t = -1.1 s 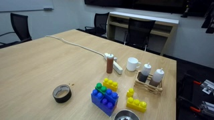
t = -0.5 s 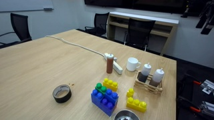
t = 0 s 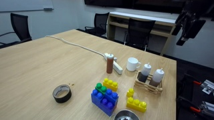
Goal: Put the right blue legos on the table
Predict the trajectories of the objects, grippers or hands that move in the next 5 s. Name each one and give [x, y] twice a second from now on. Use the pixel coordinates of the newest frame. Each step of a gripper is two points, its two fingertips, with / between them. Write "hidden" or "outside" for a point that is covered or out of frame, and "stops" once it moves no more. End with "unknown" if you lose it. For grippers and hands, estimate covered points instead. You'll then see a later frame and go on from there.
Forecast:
gripper: [174, 36]/[179, 45] [173, 36]/[178, 45] [164, 36]/[168, 45] [139, 54]/[139, 64] [130, 62]/[128, 72] [129, 66]/[125, 76] [121, 78]/[115, 90] [115, 86]/[107, 97] [115, 87]/[106, 99] [115, 89]/[108, 101] [116, 89]/[109, 100]

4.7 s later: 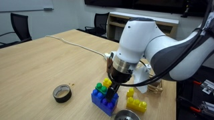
small blue two-stud lego brick: [111, 97] [112, 96] [112, 96] [111, 95] [110, 93] [111, 84] [114, 74] [120, 70] [122, 77] [120, 79] [120, 79]
gripper: [116, 88]/[108, 100] [116, 89]/[110, 101] [115, 91]/[110, 101] [113, 94]/[111, 99] [111, 93]/[109, 97] [110, 83]/[107, 88] [115, 75]/[113, 78] [121, 70]/[118, 72] [124, 77]/[121, 80] [121, 79]/[118, 81] [124, 77]/[118, 82]

